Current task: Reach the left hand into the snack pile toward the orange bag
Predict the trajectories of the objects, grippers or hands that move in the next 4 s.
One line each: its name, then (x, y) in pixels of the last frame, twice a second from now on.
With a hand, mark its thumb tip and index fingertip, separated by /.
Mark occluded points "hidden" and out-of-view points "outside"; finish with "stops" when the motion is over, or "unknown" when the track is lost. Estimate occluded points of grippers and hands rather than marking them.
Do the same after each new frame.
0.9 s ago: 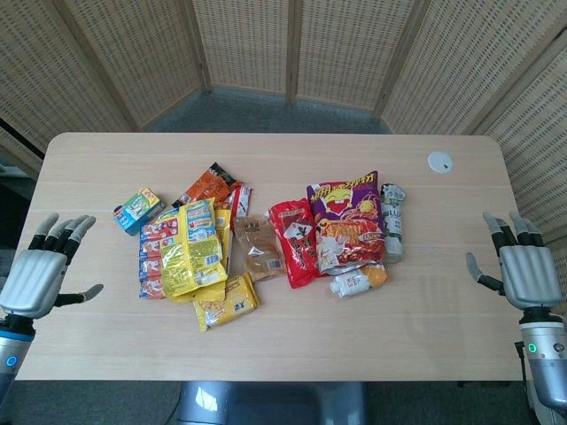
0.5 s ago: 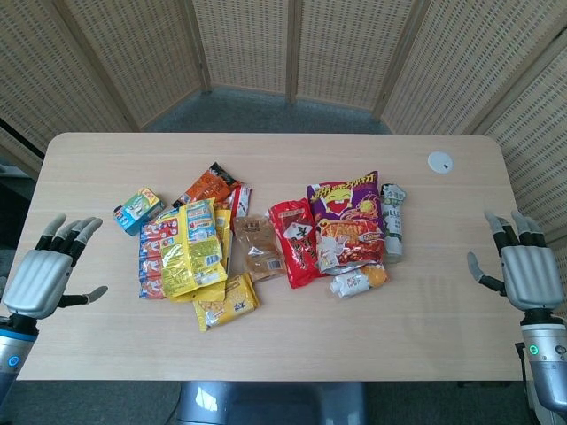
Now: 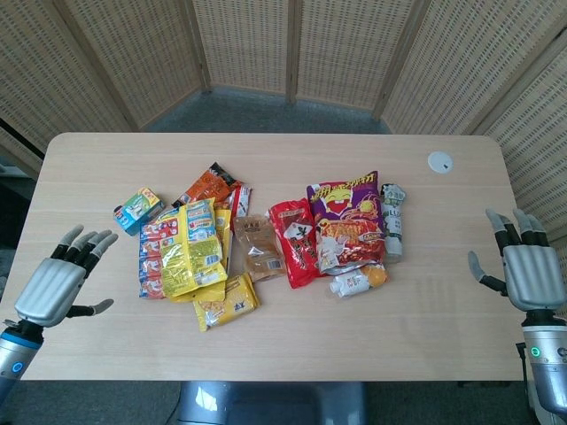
yellow snack bag with blue label: (192, 248) (192, 248) (192, 248) (192, 248) (192, 248) (192, 248) (203, 236) (192, 230) (197, 218)
left robot hand: (113, 301)/(118, 236) (108, 314)/(127, 257) (122, 312)/(144, 259) (143, 302)/(163, 257) (157, 299)/(181, 255) (169, 290)/(191, 252) (186, 280)/(207, 246) (191, 258)/(203, 234) (183, 241)/(194, 207)
right robot hand: (470, 251)/(488, 209) (455, 247)/(470, 205) (460, 248)/(476, 205) (466, 249)/(483, 205) (467, 251)/(483, 205) (470, 253)/(486, 208) (470, 256)/(485, 212) (470, 258)/(484, 213) (463, 259)/(477, 214)

